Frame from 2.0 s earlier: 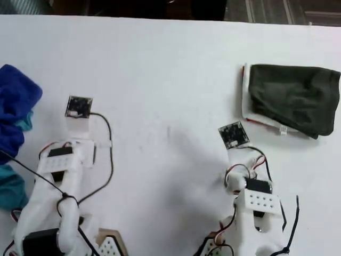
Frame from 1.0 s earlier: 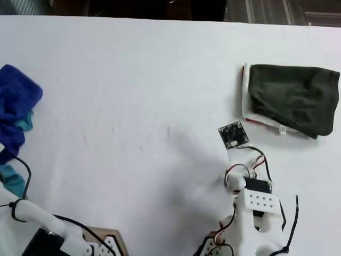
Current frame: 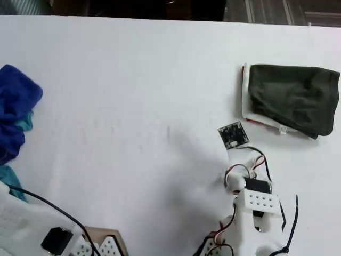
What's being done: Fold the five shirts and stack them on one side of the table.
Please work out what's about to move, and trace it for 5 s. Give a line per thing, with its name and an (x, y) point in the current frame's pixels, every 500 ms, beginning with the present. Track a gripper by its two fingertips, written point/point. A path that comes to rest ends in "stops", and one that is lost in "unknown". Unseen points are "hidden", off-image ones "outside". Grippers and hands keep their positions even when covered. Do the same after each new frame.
teal shirt: (11, 173) (12, 160) (9, 115) (35, 131) (87, 121) (130, 113) (140, 115) (150, 116) (155, 116) stops
dark blue shirt: (14, 109) (14, 109) (19, 107) (19, 112) (23, 116) (26, 118) (26, 119) (27, 119) (25, 120) (23, 121) (20, 122)
left gripper: outside outside outside outside outside (122, 77)/(128, 80) (86, 102)/(94, 104) (50, 128)/(60, 128) outside outside outside

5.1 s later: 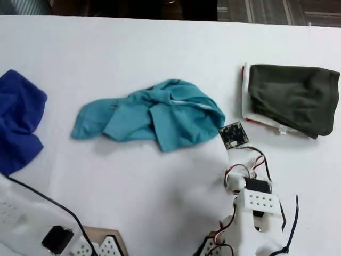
left gripper: outside outside (62, 122)/(78, 128) (70, 124)/(86, 130) (73, 128)/(90, 133) (73, 131)/(89, 136) (71, 133)/(88, 137) (69, 134)/(86, 138) (73, 134)/(82, 137) stops
right gripper: (237, 161)/(242, 159) (237, 161)/(242, 159) (237, 161)/(242, 159) (237, 161)/(242, 159) (237, 161)/(242, 159) (237, 161)/(242, 159) (237, 161)/(242, 159) (237, 161)/(242, 159) (237, 161)/(242, 159) (233, 159)/(238, 157) (211, 148)/(217, 144)

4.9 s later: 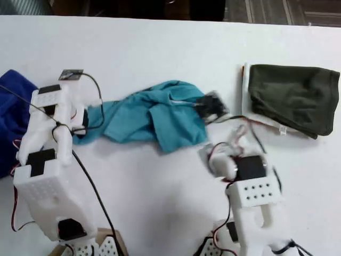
left gripper: (75, 134)/(80, 136) (75, 134)/(80, 136) (75, 134)/(80, 136) (75, 134)/(80, 136) (75, 134)/(80, 136) (75, 134)/(80, 136) (75, 134)/(80, 136) (75, 134)/(80, 136) (75, 134)/(80, 136) (72, 131)/(78, 133) (67, 119)/(73, 122)
right gripper: (217, 149)/(223, 146) (185, 142)/(194, 136) (158, 145)/(169, 137) (156, 144)/(168, 135) (160, 142)/(172, 133) (165, 139)/(176, 131) (161, 139)/(172, 131) (158, 148)/(163, 145) (173, 137)/(177, 134) (197, 113)/(202, 111) (231, 98)/(236, 96)

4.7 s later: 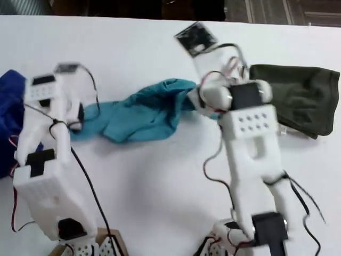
teal shirt: (151, 112) (159, 113) (166, 115) (178, 137) (184, 142) stops
left gripper: (70, 129)/(76, 131) (65, 113)/(71, 115) (61, 97)/(67, 99) (62, 95)/(80, 99) (51, 108)/(68, 113) (19, 128)/(31, 132) outside outside outside outside (0, 146)/(3, 149)
right gripper: (209, 100)/(214, 98) (245, 97)/(251, 95) (281, 93)/(287, 92) (274, 101)/(294, 98) (250, 104)/(270, 99) (185, 107)/(201, 99) (126, 124)/(139, 113) (112, 142)/(125, 131) (118, 142)/(125, 136) (129, 125)/(134, 122) (137, 121)/(141, 117)

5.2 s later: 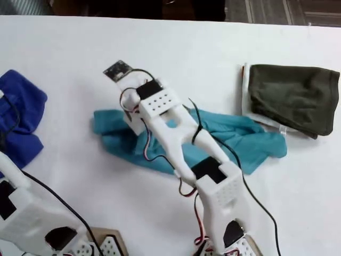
teal shirt: (185, 141) (185, 140) (186, 141) (187, 140) (192, 134) (195, 132) stops
left gripper: (0, 146)/(3, 149) (0, 146)/(3, 149) (0, 146)/(3, 149) (10, 141)/(15, 145) (62, 115)/(74, 123) (101, 112)/(115, 121) (112, 119)/(122, 126) (107, 111)/(117, 116) (101, 100)/(114, 106) (106, 108)/(116, 113) (111, 116)/(118, 120)
right gripper: (139, 124)/(143, 121) (136, 117)/(141, 113) (144, 109)/(150, 106) (161, 104)/(166, 101) (229, 85)/(235, 84) (256, 81)/(262, 81) (255, 83)/(261, 83) stops

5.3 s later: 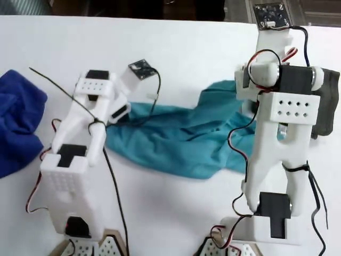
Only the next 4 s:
teal shirt: (195, 133) (194, 126) (193, 118) (192, 111) (181, 123) (186, 133) (194, 141) (201, 148) (203, 151)
left gripper: (114, 121)/(119, 124) (101, 103)/(106, 106) (89, 85)/(94, 88) (76, 68)/(82, 70) (45, 69)/(50, 70) (34, 74)/(40, 78) (29, 80)/(36, 88) (29, 92)/(36, 103) (37, 114)/(44, 123)
right gripper: (254, 85)/(259, 85) (263, 71)/(269, 71) (272, 56)/(279, 58) (281, 41)/(289, 44) (310, 68)/(320, 73) (324, 83)/(331, 88) (334, 96)/(337, 100) (340, 101)/(340, 104) (340, 95)/(340, 99)

